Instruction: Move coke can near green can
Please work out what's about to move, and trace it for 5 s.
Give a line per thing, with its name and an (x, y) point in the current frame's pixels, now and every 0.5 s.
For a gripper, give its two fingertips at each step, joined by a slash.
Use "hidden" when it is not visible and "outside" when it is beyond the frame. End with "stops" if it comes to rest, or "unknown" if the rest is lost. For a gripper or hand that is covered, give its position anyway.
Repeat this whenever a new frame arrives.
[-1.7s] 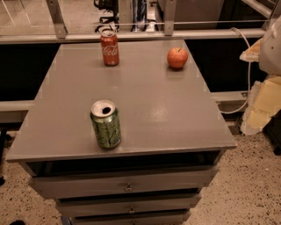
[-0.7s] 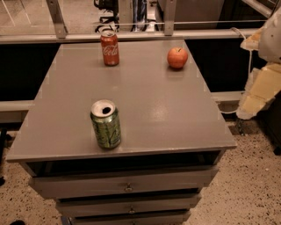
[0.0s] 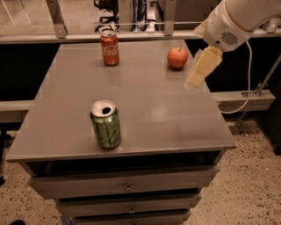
robot gripper: (187, 87)/(195, 31) (184, 89)/(193, 34) (173, 89)/(185, 39) (156, 81)/(172, 39) (139, 72)/(159, 36) (123, 64)/(145, 33) (109, 59)/(131, 31) (100, 56)/(120, 30) (97, 54)/(114, 31) (98, 53)/(109, 36) (103, 53)/(108, 42)

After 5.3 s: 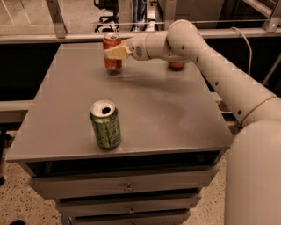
red coke can: (112, 51) (126, 51) (150, 54) (149, 56) (148, 69) (147, 84) (150, 100) (150, 108) (147, 112) (141, 114) (133, 115)
robot gripper: (105, 54)/(110, 44) (119, 54)/(123, 43) (143, 58)/(148, 46) (142, 60)/(147, 48) (141, 74)/(146, 60) (141, 90)/(146, 75) (144, 106)/(149, 90) (145, 115)/(149, 98) (141, 120)/(145, 102) (136, 122)/(140, 104) (128, 123)/(132, 105)

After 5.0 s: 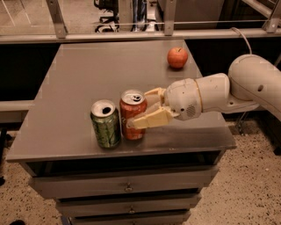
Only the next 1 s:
red coke can: (133, 115) (130, 118) (130, 120)
robot gripper: (128, 123)/(132, 105) (129, 131)/(131, 102) (139, 144)/(137, 90)

